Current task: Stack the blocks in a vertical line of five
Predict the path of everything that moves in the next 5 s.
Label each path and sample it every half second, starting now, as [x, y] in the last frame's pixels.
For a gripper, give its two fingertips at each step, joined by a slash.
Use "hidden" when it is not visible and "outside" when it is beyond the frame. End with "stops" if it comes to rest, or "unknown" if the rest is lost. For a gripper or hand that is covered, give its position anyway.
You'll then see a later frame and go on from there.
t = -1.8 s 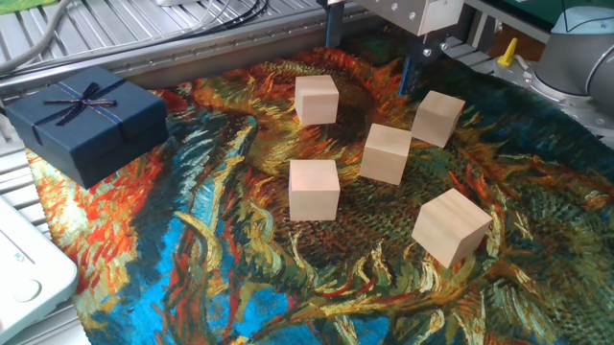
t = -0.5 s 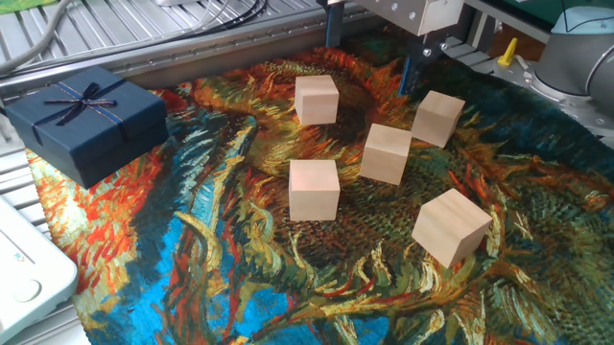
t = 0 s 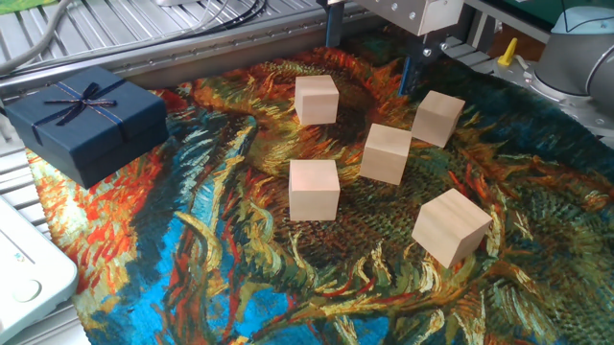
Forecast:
robot gripper: [332, 46]/[405, 94] [332, 46]/[405, 94] [332, 46]/[405, 94] [328, 51]/[397, 98] [326, 59]/[384, 101] [332, 69]/[369, 96] [342, 78]/[357, 89] [345, 82]/[352, 87] [346, 84]/[354, 88] [357, 89]/[365, 93] [379, 97]/[388, 101]

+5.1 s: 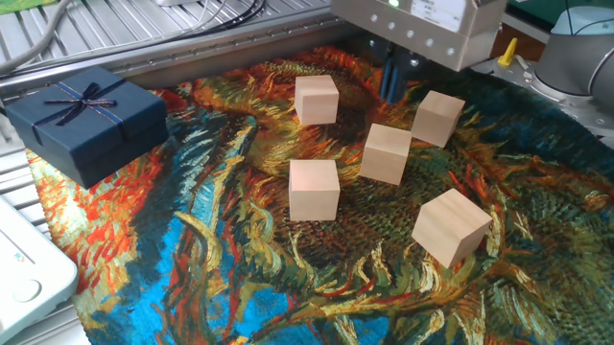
robot gripper: [385, 99]/[393, 103] [386, 103]/[395, 107] [371, 109]/[379, 113] [378, 123]/[387, 127] [389, 135]/[397, 139] [399, 141]/[408, 146] [416, 155]/[425, 159] [426, 162]/[434, 167] [424, 165]/[433, 169] [413, 159]/[422, 164] [401, 147]/[410, 151]

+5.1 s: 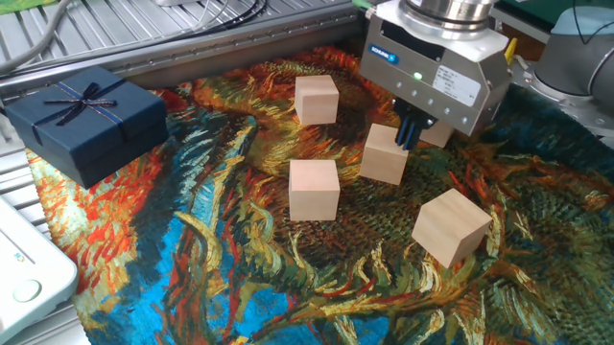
robot gripper: [399, 145]/[408, 149] [396, 139]/[405, 143] [394, 141]/[403, 145] [392, 144]/[401, 148] [396, 148]/[405, 151] [395, 147]/[404, 151] [392, 146]/[400, 151] [391, 147]/[399, 152] [400, 161]/[410, 169] [436, 205]/[456, 221] [423, 198]/[467, 228]

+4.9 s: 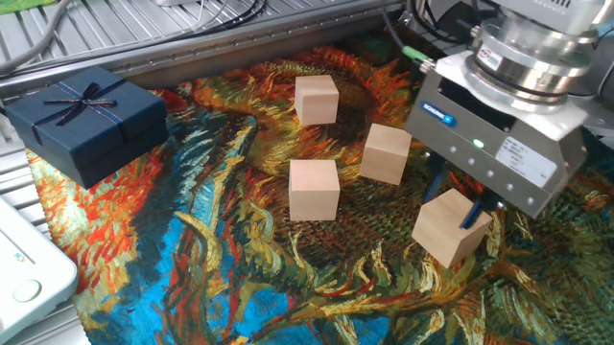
robot gripper: [427, 200]/[465, 228] [416, 191]/[475, 232] [415, 186]/[488, 238] [416, 187]/[493, 246] [418, 195]/[489, 252] [417, 200]/[484, 251] [414, 202]/[479, 252] [411, 202]/[476, 252] [415, 203]/[476, 249] [420, 205]/[470, 243] [420, 206]/[468, 244]

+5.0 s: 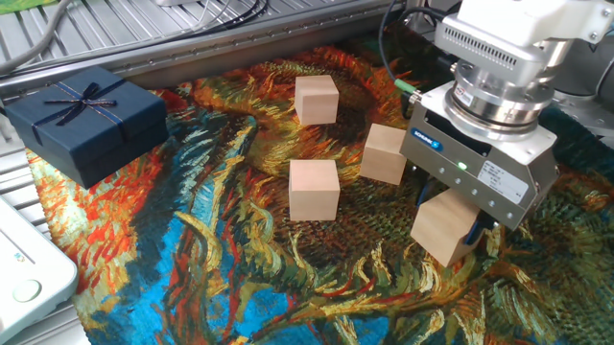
robot gripper: [420, 206]/[468, 244] [416, 204]/[464, 243] [412, 201]/[460, 239] [413, 202]/[460, 238] [415, 204]/[466, 241] [415, 209]/[481, 253] [413, 214]/[485, 258] [409, 212]/[482, 253] [421, 199]/[493, 239] [421, 200]/[491, 241] [416, 207]/[483, 250]

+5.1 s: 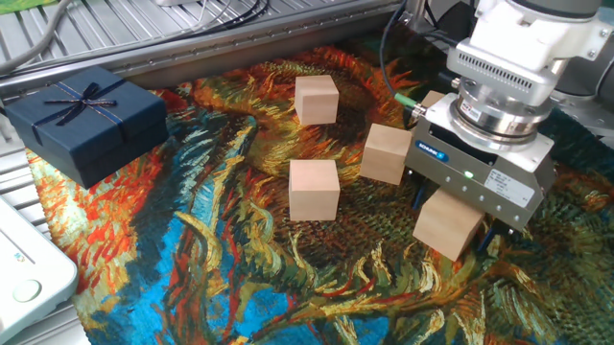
wooden cube block: [451, 221] [451, 221] [451, 221] [451, 221] [450, 221] [446, 219] [450, 208] [454, 197] [456, 183] [446, 158] [436, 132]
robot gripper: [415, 208]/[482, 252] [417, 210]/[483, 254] [417, 210]/[483, 254] [416, 208]/[480, 252] [417, 210]/[474, 249] [420, 211]/[464, 241] [424, 198]/[470, 228] [428, 185]/[476, 215] [429, 171]/[479, 199] [418, 150]/[470, 171] [407, 130]/[460, 144]

